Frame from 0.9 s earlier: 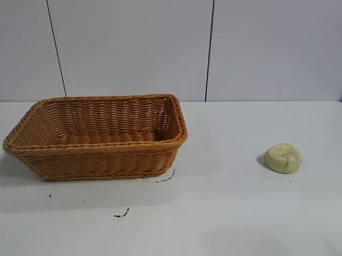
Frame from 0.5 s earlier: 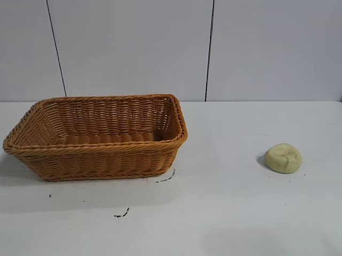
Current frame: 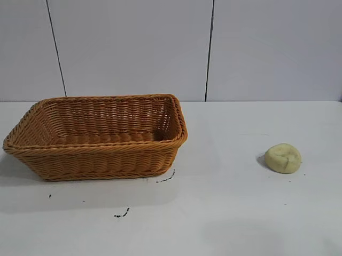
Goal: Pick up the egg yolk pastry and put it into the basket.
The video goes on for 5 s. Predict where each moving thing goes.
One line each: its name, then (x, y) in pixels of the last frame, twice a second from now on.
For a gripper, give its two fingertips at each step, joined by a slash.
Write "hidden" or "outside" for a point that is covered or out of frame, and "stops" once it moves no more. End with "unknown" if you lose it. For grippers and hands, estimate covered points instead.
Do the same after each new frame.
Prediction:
pale yellow egg yolk pastry: (283, 158) (283, 158) (283, 158) (283, 158) (283, 158) (288, 133) (292, 95) (233, 56) (141, 76) (108, 115) (108, 130)
black robot gripper: outside outside outside outside (262, 163)/(310, 160) (278, 138)/(306, 134) (288, 101)/(302, 96) (229, 62)/(242, 56) (139, 82)/(149, 76) (109, 104)/(126, 99) (116, 79)/(151, 74)

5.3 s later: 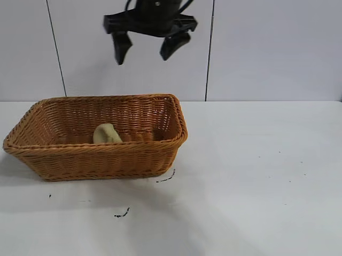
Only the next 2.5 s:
black robot gripper: (120, 65)/(165, 60) (225, 61)/(268, 61) (266, 65)/(312, 66) (301, 57)/(341, 59) outside outside

